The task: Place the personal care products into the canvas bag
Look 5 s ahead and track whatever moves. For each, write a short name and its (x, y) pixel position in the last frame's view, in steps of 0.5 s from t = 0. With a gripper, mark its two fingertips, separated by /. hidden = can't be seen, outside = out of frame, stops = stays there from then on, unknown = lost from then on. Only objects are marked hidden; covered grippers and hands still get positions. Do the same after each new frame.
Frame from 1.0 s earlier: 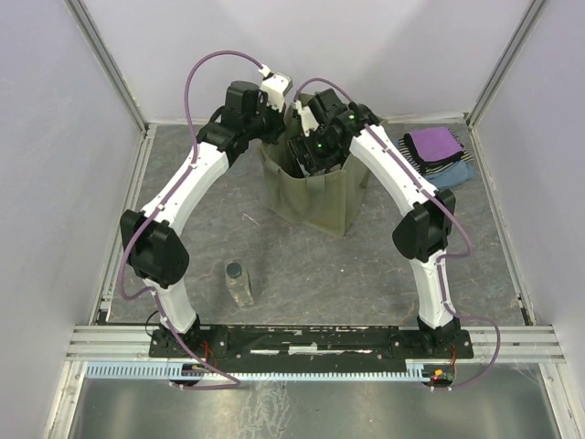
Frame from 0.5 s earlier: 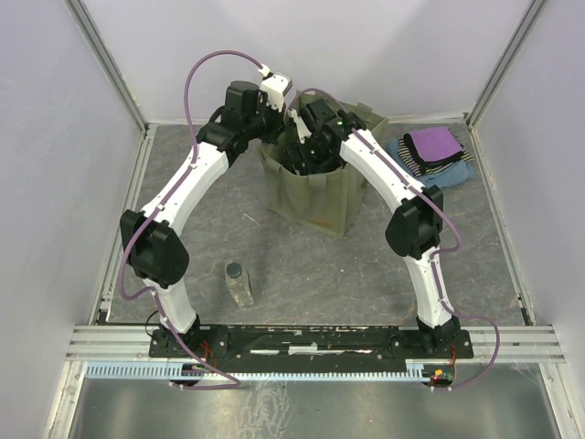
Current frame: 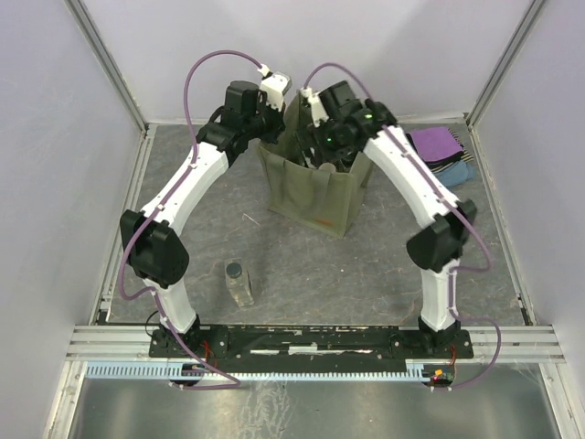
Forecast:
clear bottle with dark cap: (239, 284) (239, 284) (239, 284) (239, 284) (239, 284) (240, 284) (241, 278) (265, 182) (272, 125) (307, 121) (337, 135)
robot's left gripper: (284, 127)/(284, 127) (266, 116)/(294, 128) (228, 121)/(263, 128) (216, 231)/(250, 231) (214, 271)/(248, 266) (228, 280)/(252, 276) (231, 282)/(250, 279) (252, 172)/(272, 171) (249, 127)/(271, 130) (289, 111)/(308, 117) (318, 129)/(334, 136)
robot's right gripper: (307, 168)/(335, 155) (338, 157)/(370, 141) (356, 142)/(388, 133) (355, 146)/(384, 138) (354, 150)/(383, 141) (355, 150)/(383, 142) (356, 151)/(385, 142) (357, 151)/(386, 143) (361, 152)/(390, 143) (363, 151)/(393, 142) (375, 145)/(406, 137)

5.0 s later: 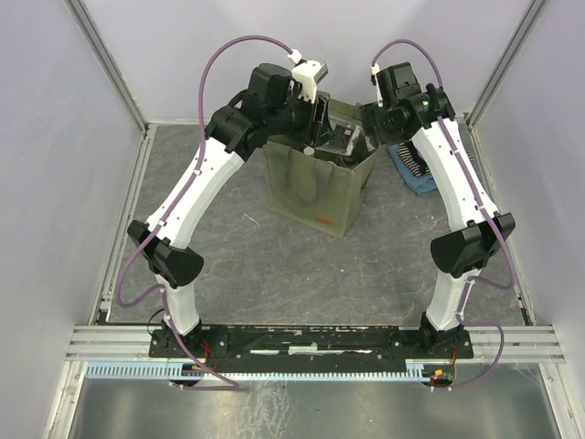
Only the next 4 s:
clear bottle with dark cap: (339, 136) (340, 154) (341, 162) (341, 166) hidden hidden hidden hidden hidden
robot's left gripper: (319, 129)/(335, 136) (321, 150)/(336, 155) (325, 162)/(340, 166) (324, 170)/(338, 174) (323, 179)/(338, 184) (331, 162)/(356, 169) (285, 104)/(314, 109) (199, 91)/(232, 86) (195, 110)/(227, 104)
robot's right gripper: (375, 146)/(406, 137) (378, 146)/(409, 138) (378, 145)/(409, 137) (379, 145)/(410, 137) (379, 142)/(411, 135) (380, 140)/(412, 133) (377, 130)/(411, 125) (422, 103)/(458, 106) (441, 114)/(477, 120)

